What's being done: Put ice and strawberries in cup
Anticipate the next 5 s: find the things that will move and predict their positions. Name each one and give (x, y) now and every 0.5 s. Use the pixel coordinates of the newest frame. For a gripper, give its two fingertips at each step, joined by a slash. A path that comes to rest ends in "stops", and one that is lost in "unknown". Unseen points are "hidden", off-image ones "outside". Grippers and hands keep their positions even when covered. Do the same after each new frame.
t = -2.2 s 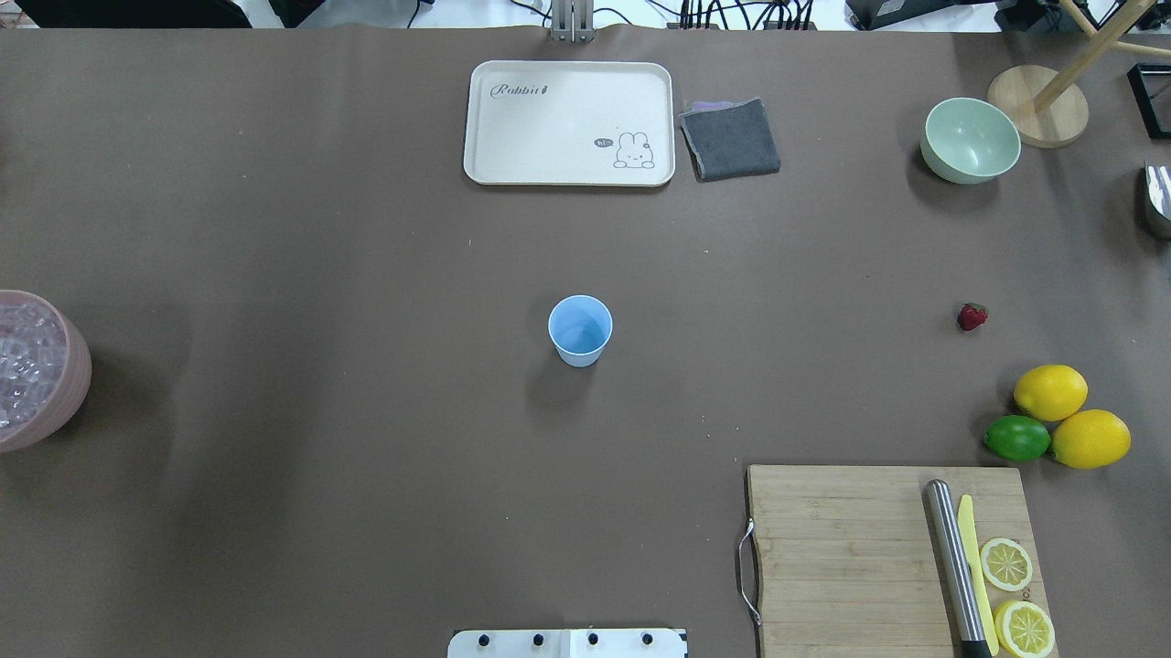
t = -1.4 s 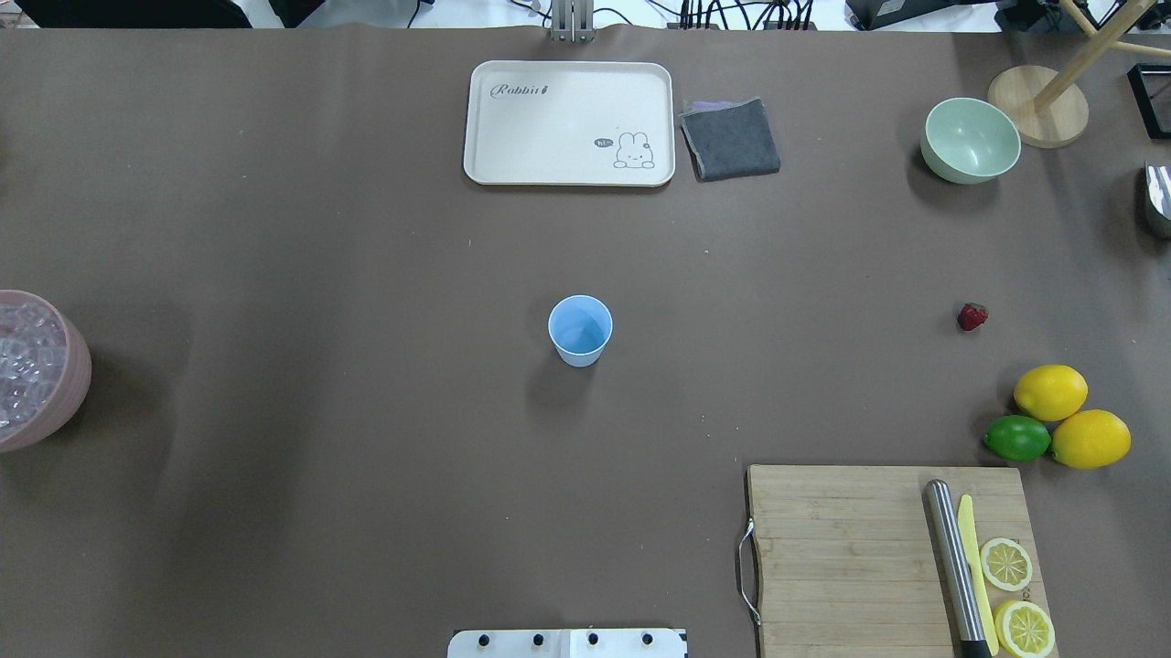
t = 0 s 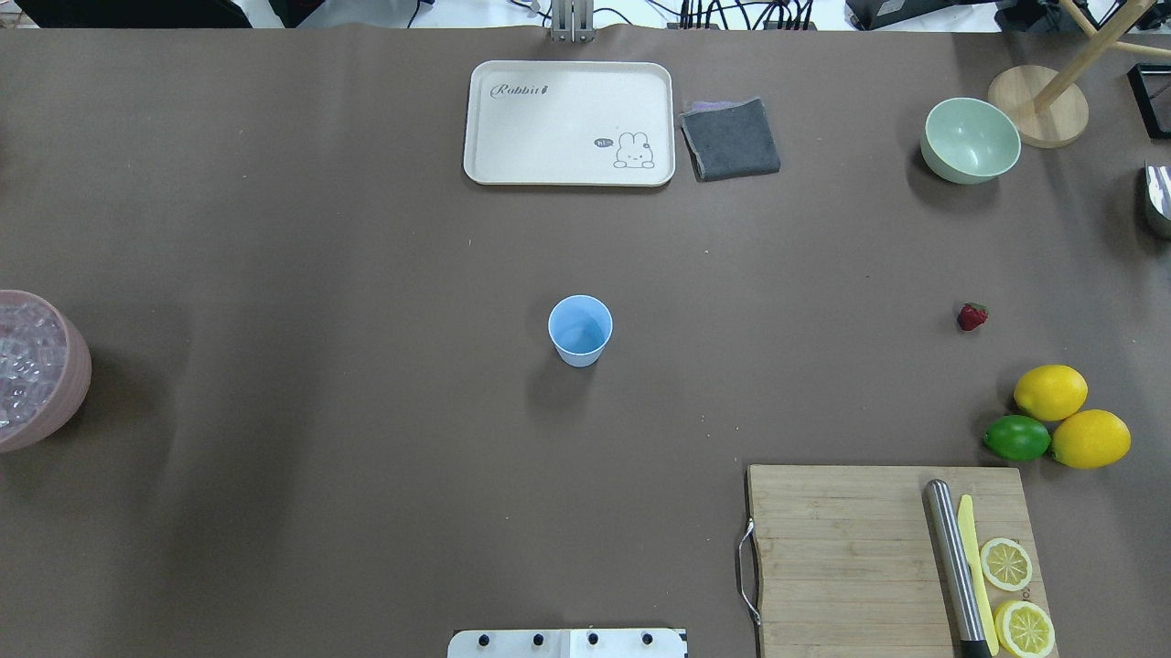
robot's left gripper: outside outside outside outside outside outside outside outside/(2, 379) stops

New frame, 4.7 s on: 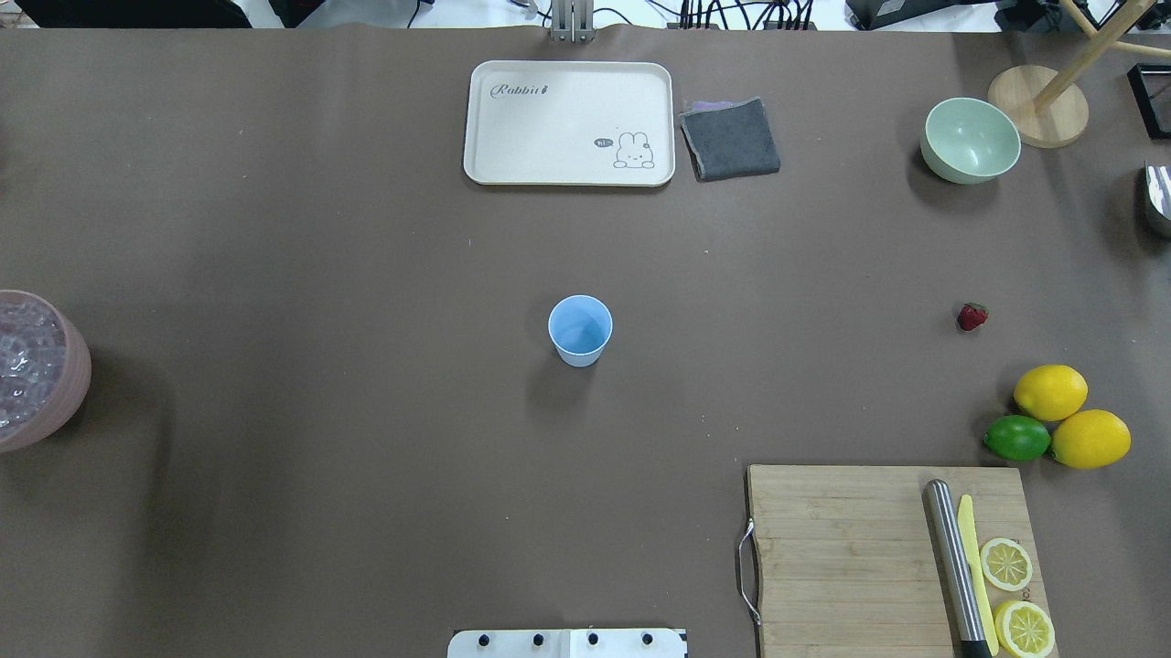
clear ice cube: hidden hidden hidden hidden hidden hidden (232, 271) (311, 282) (468, 306) (575, 332) (578, 345)
robot's left gripper: outside outside/(3, 382) outside/(9, 390) outside outside (13, 333)/(30, 334) (171, 265)/(188, 265) (385, 278)/(403, 278) (527, 293)/(545, 291) (553, 318)/(590, 315) (421, 309)/(494, 313)

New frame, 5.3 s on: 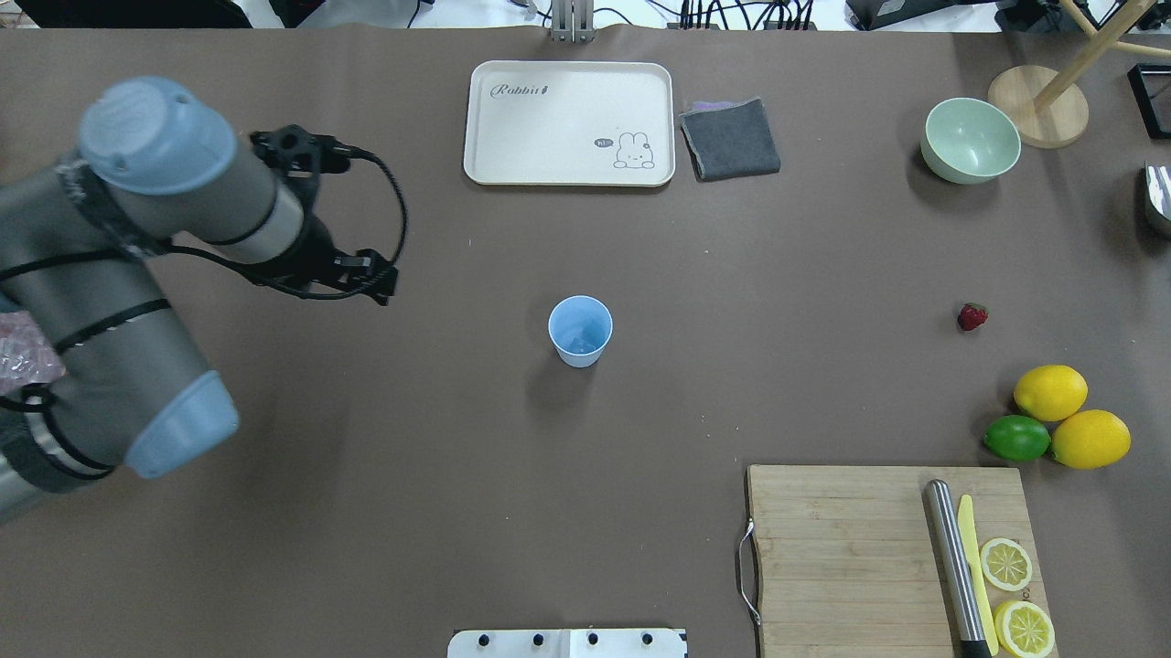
robot's left gripper: (311, 291)/(384, 297) (83, 302)/(162, 299) outside/(1, 361) outside outside outside/(19, 404) outside/(13, 409) outside/(7, 412) outside outside (122, 293)/(144, 287)

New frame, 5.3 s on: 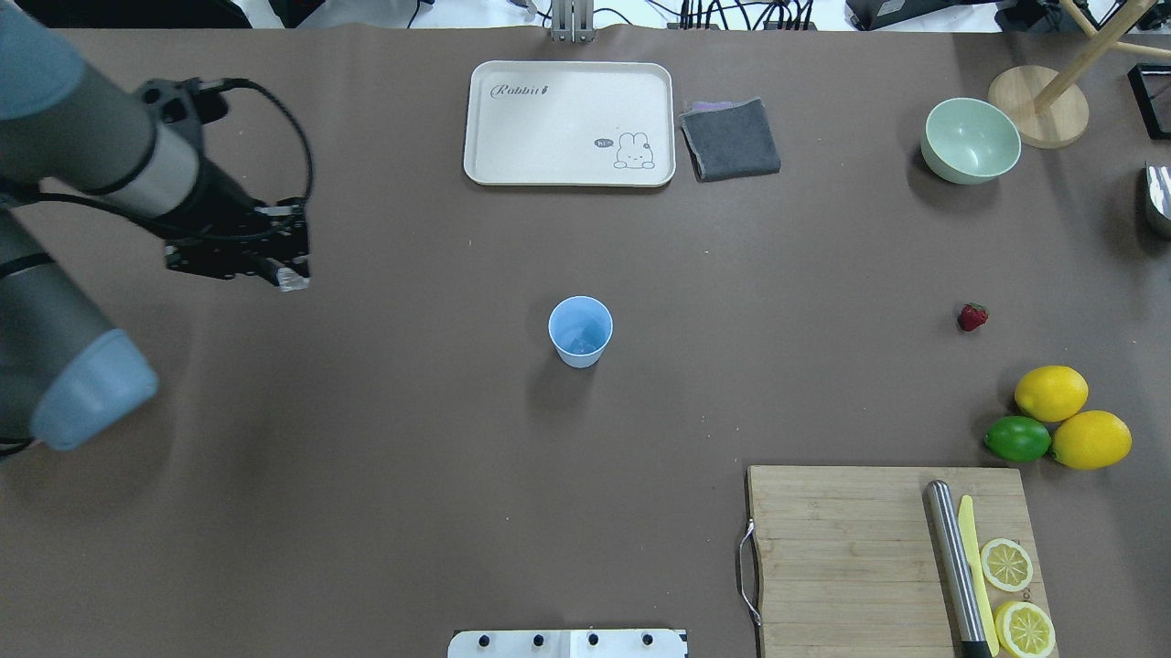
clear ice cube: (293, 278) (400, 299) (508, 321) (584, 336) stops
robot's left gripper: (280, 278)/(303, 271) (501, 276)/(523, 268) (561, 303)/(582, 296) (538, 312)/(607, 290) (418, 269)/(492, 262) (272, 210)/(341, 233) (116, 200)/(181, 237) outside/(21, 262) outside outside/(10, 314) outside/(26, 327)

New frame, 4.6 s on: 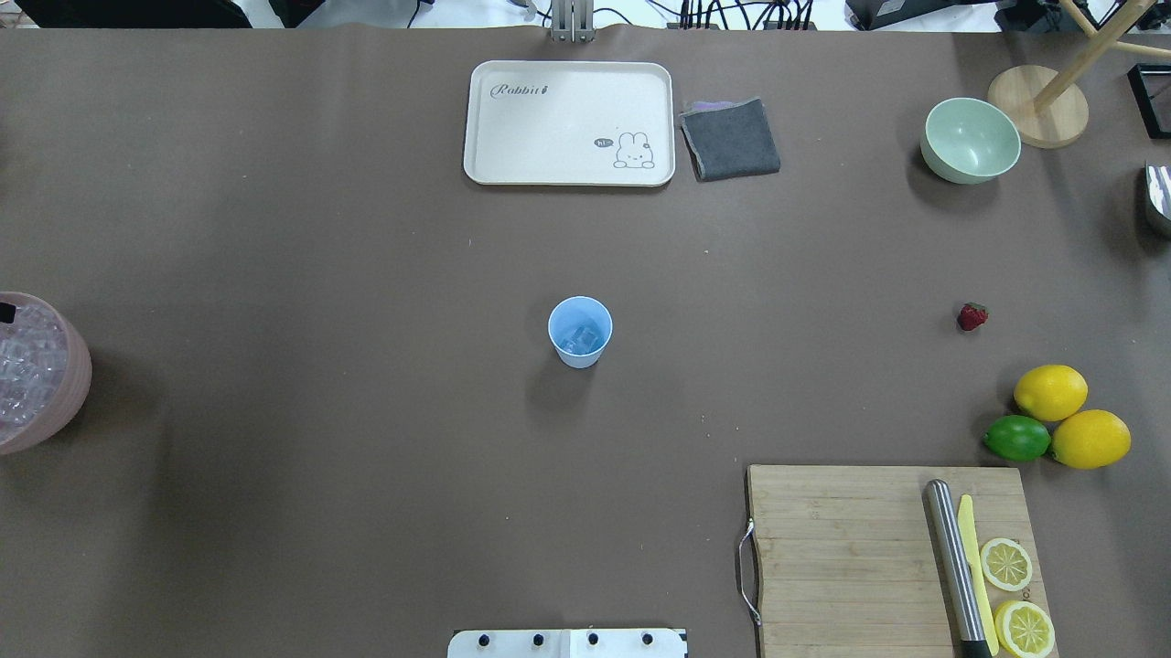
robot's left gripper: outside/(16, 317) outside/(28, 329) outside/(33, 333) outside/(29, 336) outside/(27, 338) (12, 340)/(20, 340) (19, 338)/(20, 338) (15, 327)/(21, 327) outside/(26, 324) outside/(25, 340) outside/(16, 365)

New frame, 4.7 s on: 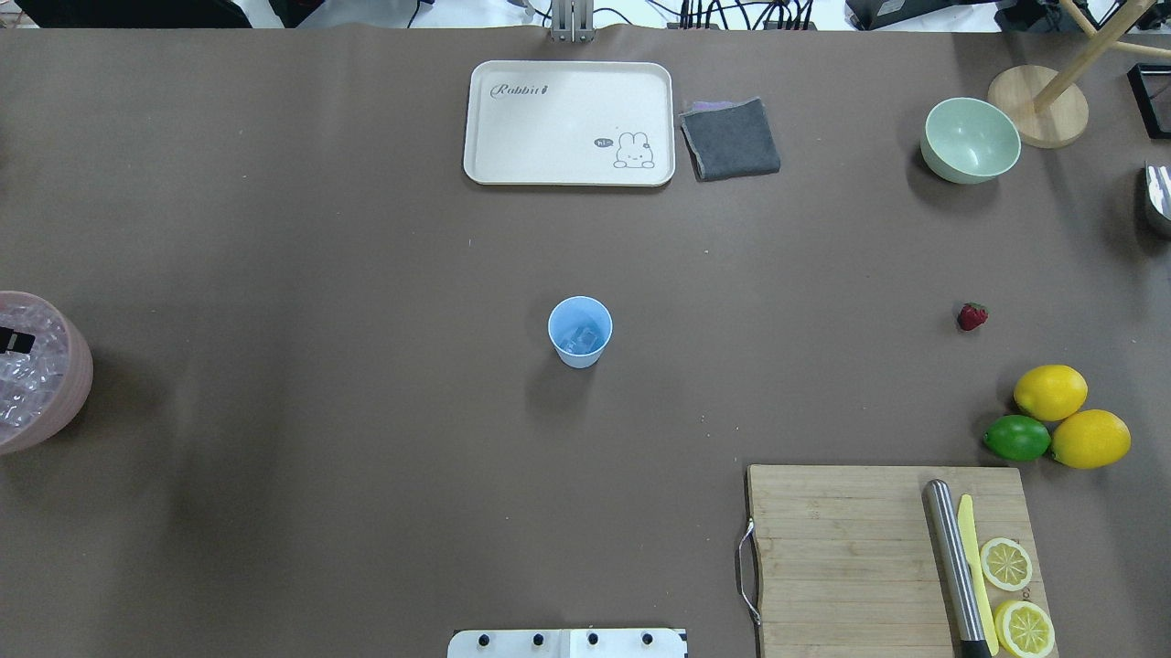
robot's left gripper: outside/(27, 353) outside/(6, 373) outside/(14, 363) outside/(31, 367) (5, 406)/(37, 376) (30, 407)/(60, 377) (23, 414)/(53, 384) (15, 419)/(45, 389) (21, 427)/(51, 396) stops

